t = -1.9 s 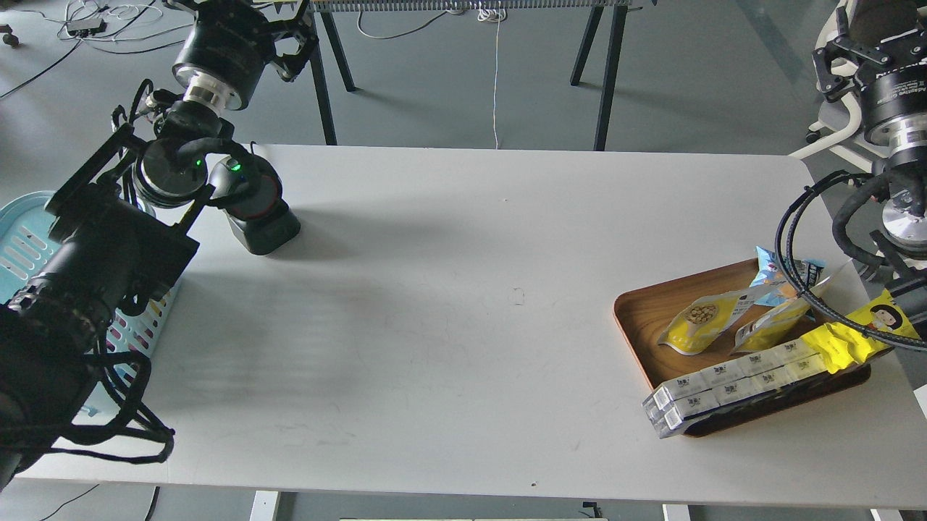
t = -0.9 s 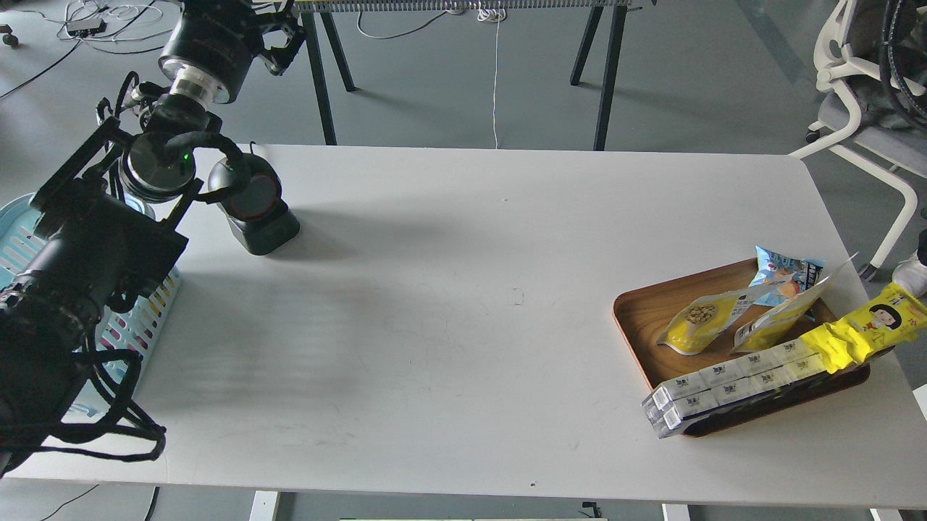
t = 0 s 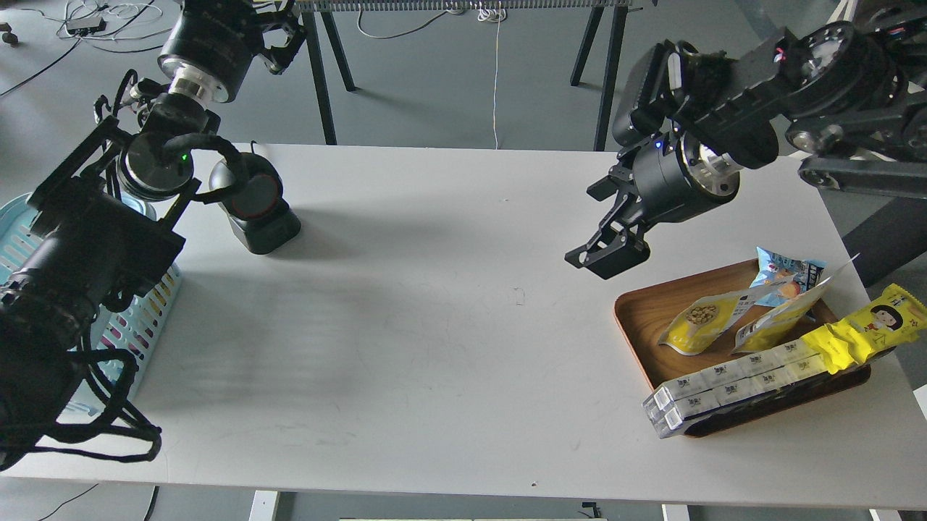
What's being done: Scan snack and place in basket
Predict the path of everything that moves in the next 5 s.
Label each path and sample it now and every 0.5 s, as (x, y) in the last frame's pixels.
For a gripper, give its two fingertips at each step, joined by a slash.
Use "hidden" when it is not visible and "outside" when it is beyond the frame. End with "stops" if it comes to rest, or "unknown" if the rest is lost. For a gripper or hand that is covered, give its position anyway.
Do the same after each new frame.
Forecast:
yellow and white snack pouch: (707, 320) (707, 320) (707, 320) (704, 316) (634, 314) (546, 313) (461, 312) (445, 311) (445, 303) (460, 301) (482, 301)
robot's right gripper: (582, 273)/(601, 213) (700, 322)/(695, 274) (733, 313)/(729, 289) (745, 298)/(745, 298) (701, 248)/(701, 248) (573, 260)/(573, 260) (503, 296)/(503, 296) (484, 289)/(484, 289) (484, 281)/(484, 281) (489, 284)/(489, 276) (482, 299)/(482, 247)

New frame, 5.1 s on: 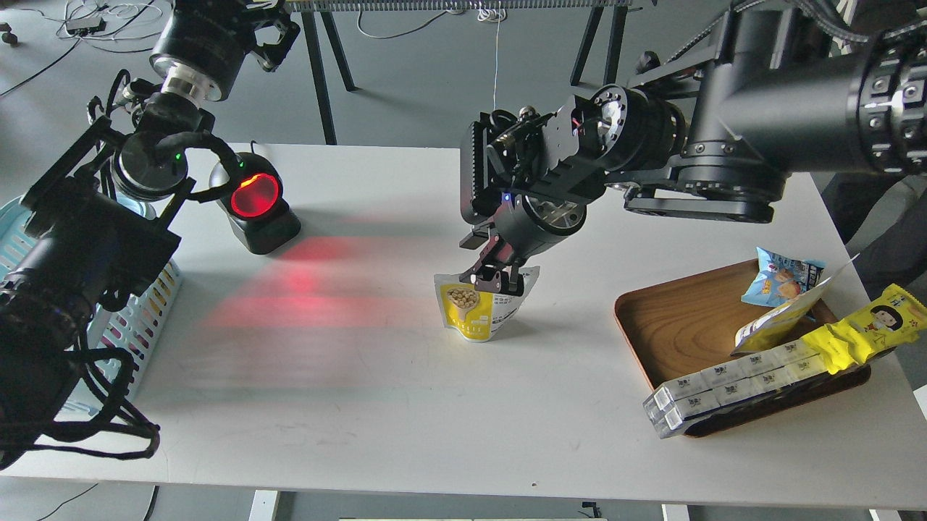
yellow and white snack pouch: (484, 301) (484, 301) (484, 301) (484, 301) (484, 301) (484, 301) (484, 301) (484, 301) (481, 298) (456, 237) (392, 209)
robot's left gripper: outside/(294, 5) outside outside outside (575, 151)/(552, 69) (516, 278)/(524, 215) (509, 287)/(511, 252) (491, 282)/(491, 272) (485, 270)/(485, 270) (459, 209)/(459, 209) (336, 171)/(336, 171)
robot's right gripper: (478, 297)/(479, 240) (476, 156)/(512, 103) outside/(718, 15) outside/(809, 28) outside/(839, 80) (875, 60)/(792, 88) (862, 75)/(781, 103) (878, 71)/(795, 99) (886, 68)/(802, 97) (901, 57)/(814, 86) (904, 56)/(816, 85)

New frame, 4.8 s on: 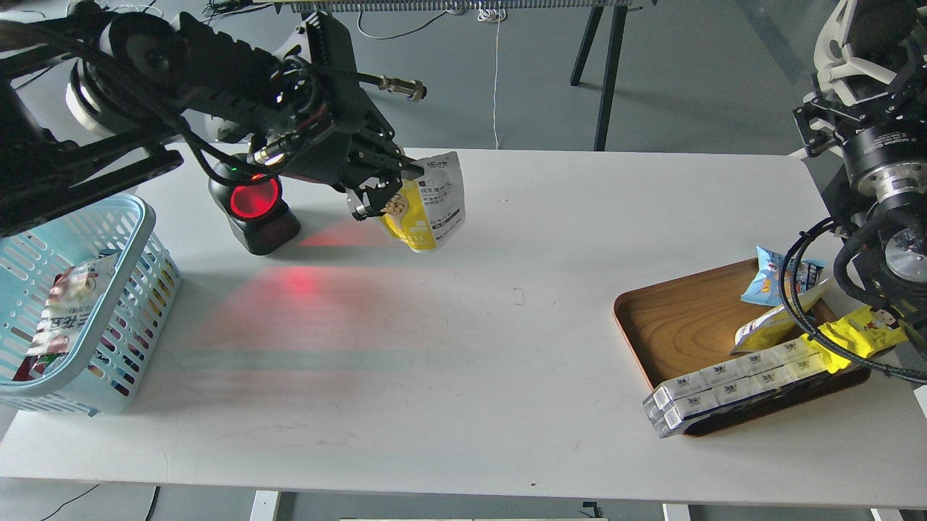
yellow and white snack pouch: (423, 201) (352, 219) (301, 229) (307, 217) (308, 217) (305, 221) (317, 203) (302, 211) (301, 223) (307, 209) (309, 192)
robot's left gripper: (397, 164)/(397, 164) (292, 192)/(292, 192) (281, 199)/(281, 199) (288, 185)/(288, 185) (290, 184)/(290, 184) (285, 195)/(285, 195) (306, 161)/(306, 161) (283, 173)/(283, 173) (282, 192)/(282, 192) (286, 185)/(286, 185) (289, 156)/(289, 156)

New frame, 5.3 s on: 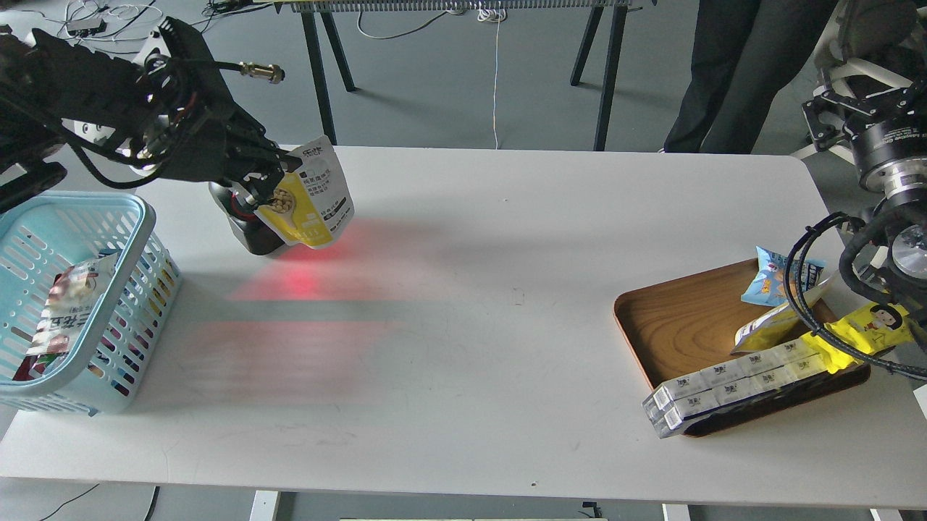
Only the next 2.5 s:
yellow and white snack pouch: (306, 194) (206, 158) (20, 205) (22, 323) (23, 333) (23, 333)
robot's left gripper: (286, 161)/(286, 161) (164, 120)/(164, 120) outside outside (82, 79)/(21, 67) outside
robot's right gripper: (914, 51)/(825, 79) (910, 52)/(821, 79) (903, 46)/(814, 74) (897, 43)/(809, 72) (901, 26)/(812, 58) outside

